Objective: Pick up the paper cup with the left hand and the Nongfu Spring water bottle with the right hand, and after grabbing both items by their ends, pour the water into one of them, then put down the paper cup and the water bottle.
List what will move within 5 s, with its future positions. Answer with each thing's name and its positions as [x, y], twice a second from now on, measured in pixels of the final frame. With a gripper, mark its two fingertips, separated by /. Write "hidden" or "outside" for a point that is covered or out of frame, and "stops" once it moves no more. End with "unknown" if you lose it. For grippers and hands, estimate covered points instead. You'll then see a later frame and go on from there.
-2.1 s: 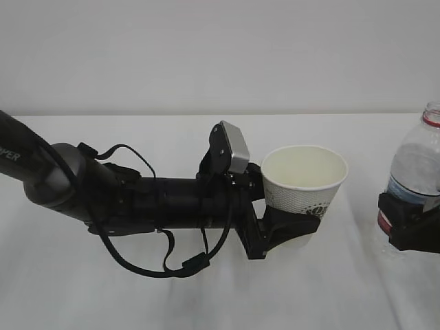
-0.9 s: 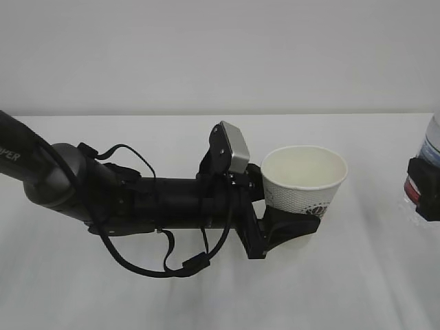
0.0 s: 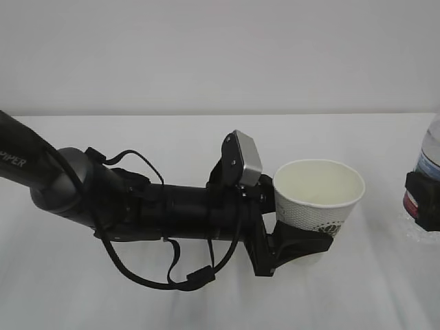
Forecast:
white paper cup: [316, 210] [314, 204] [314, 205] [318, 207] [325, 211] stops
clear plastic water bottle: [439, 163] [434, 148] [433, 147] [431, 146] [429, 144] [429, 141] [431, 135] [431, 130] [428, 133] [426, 135] [425, 136]
robot's left gripper: [306, 205]/[322, 237] [304, 199]/[321, 229] [302, 200]/[320, 230] [312, 206]/[330, 237] [315, 207]/[333, 239] stops
robot's right gripper: [410, 185]/outside [403, 169]/[439, 160] [403, 173]/[439, 158] [403, 172]/[438, 152] [405, 173]/[438, 147] [405, 164]/[439, 139] [405, 158]/outside [407, 146]/outside [404, 152]/[436, 121] [406, 149]/[435, 116] [407, 149]/[434, 114]

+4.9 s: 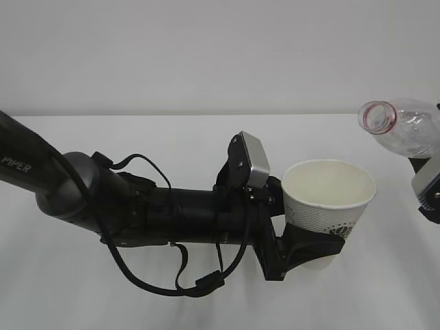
robot's right gripper: [407, 149]/[435, 114] [410, 149]/[436, 114] [413, 146]/[437, 111] [414, 146]/[437, 110] [415, 141]/[438, 105] [416, 141]/[437, 105] stops

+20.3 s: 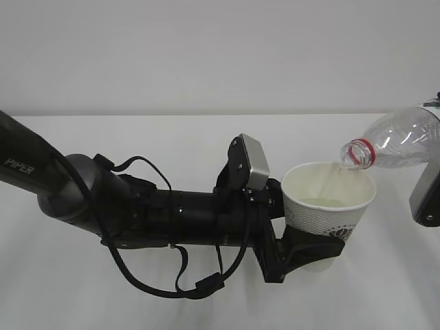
robot's left gripper: [317, 208]/[335, 241] [317, 208]/[335, 241] [317, 209]/[334, 241] [317, 209]/[335, 242] [317, 209]/[334, 241] [317, 209]/[334, 241] [317, 209]/[334, 241] [317, 209]/[334, 241] [317, 209]/[334, 241] [317, 202]/[336, 232] [317, 201]/[336, 232]
robot's right gripper: [423, 137]/[438, 101] [423, 137]/[438, 101] [423, 137]/[439, 101] [423, 137]/[438, 101] [424, 136]/[439, 100] [425, 134]/outside [425, 134]/outside [425, 134]/outside [424, 134]/[439, 99] [418, 135]/[436, 99] [413, 135]/[437, 99]

